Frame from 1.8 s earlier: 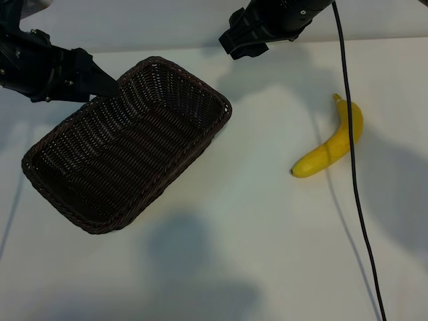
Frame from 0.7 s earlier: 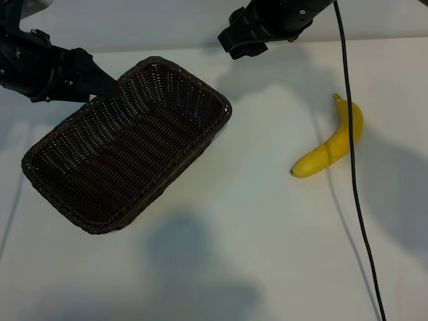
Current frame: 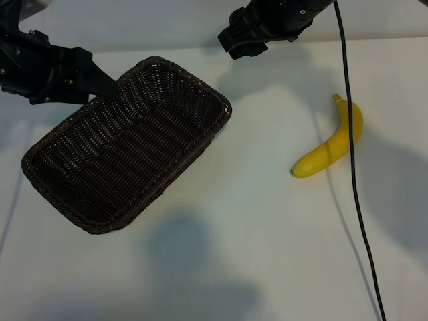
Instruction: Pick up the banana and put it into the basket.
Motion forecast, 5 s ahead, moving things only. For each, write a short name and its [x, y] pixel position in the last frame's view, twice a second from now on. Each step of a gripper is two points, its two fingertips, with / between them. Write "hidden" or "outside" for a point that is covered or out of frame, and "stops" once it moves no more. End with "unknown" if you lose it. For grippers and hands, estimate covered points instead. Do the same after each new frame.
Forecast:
dark brown wicker basket: [128, 145] [128, 145] [128, 145] [128, 145] [130, 142] [138, 134] [138, 134] [138, 134] [138, 134] [132, 142] [131, 141]
robot's left gripper: [90, 96]/[115, 89] [58, 116]/[89, 107] [34, 168]/[65, 152] [30, 213]/[61, 193] [27, 218]/[56, 195] [33, 197]/[58, 173] [33, 191]/[59, 168] [35, 184]/[61, 161] [44, 199]/[70, 177] [52, 197]/[69, 182] [60, 193]/[67, 187]
robot's right gripper: [233, 51]/[261, 37] [233, 51]/[261, 37] [233, 51]/[261, 37] [236, 58]/[263, 44] [236, 59]/[263, 44] stops

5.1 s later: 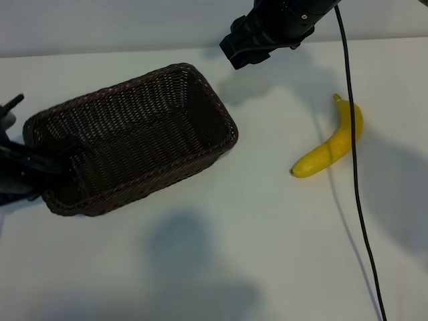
dark brown wicker basket: [131, 140] [153, 120] [172, 118] [190, 115] [209, 112] [203, 118] [199, 122] [201, 124] stops
robot's left gripper: [61, 185]/[68, 180] [72, 145]/[80, 141] [79, 129]/[87, 126] [98, 121]/[105, 118] [138, 128]/[144, 126] [130, 134]/[137, 132] [126, 132]/[133, 130] [130, 140]/[137, 137] [128, 141]/[141, 136] [123, 143]/[148, 132] [119, 146]/[145, 137]

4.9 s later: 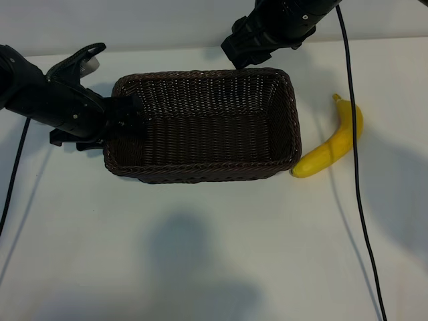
robot's left gripper: [121, 144]/[147, 134] [98, 137]/[127, 129] [77, 119]/[108, 114] [73, 120]/[105, 118] [105, 114]/[132, 111] stops
robot's right gripper: [236, 62]/[264, 48] [237, 62]/[264, 48] [237, 63]/[265, 49] [237, 63]/[265, 49] [239, 59]/[268, 47] [246, 56]/[274, 44] [337, 58]/[371, 45] [340, 67]/[375, 59] [338, 94]/[372, 90] [343, 100]/[376, 98] [336, 125]/[368, 123]

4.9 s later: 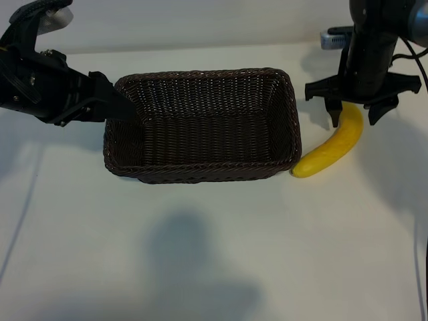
yellow banana: [336, 142] [336, 142] [338, 142] [343, 150] [344, 152] [347, 140] [351, 126] [350, 115] [331, 108] [304, 101] [272, 111]
robot's right gripper: [337, 123]/[369, 121] [332, 118]/[363, 117] [338, 129]/[369, 128] [341, 138]/[364, 138] [341, 138]/[364, 139] [343, 140]/[365, 140] [350, 119]/[374, 118] [346, 99]/[371, 97] [328, 99]/[351, 96] [290, 91]/[311, 84] [259, 99]/[277, 90]

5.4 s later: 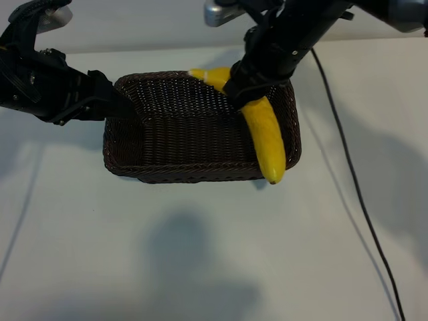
yellow banana: [249, 114] [238, 111] [228, 101] [223, 98] [223, 101] [221, 103] [219, 110] [218, 118] [216, 122] [215, 123] [211, 122]
robot's right gripper: [232, 105]/[248, 94] [218, 104]/[231, 88] [206, 89]/[218, 72] [201, 88]/[210, 69] [201, 98]/[206, 77] [200, 98]/[202, 76] [196, 113]/[197, 92] [197, 120]/[198, 99] [197, 120]/[198, 100] [197, 121]/[199, 100] [192, 108]/[197, 83]

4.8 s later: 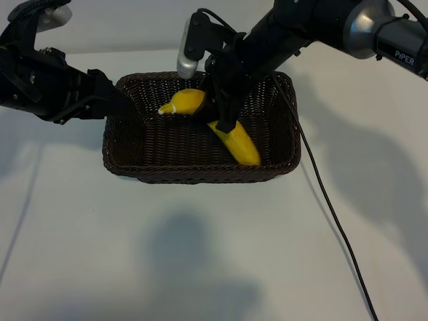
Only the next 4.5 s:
yellow banana: [214, 122] [208, 122] [209, 136] stops
robot's right gripper: [196, 120]/[199, 99] [201, 106]/[207, 80] [213, 96]/[223, 72] [239, 81]/[252, 59] [262, 72]/[278, 50] [288, 76]/[307, 55] [307, 52]/[330, 32] [297, 72]/[319, 56] [297, 75]/[320, 59] [305, 75]/[329, 57]

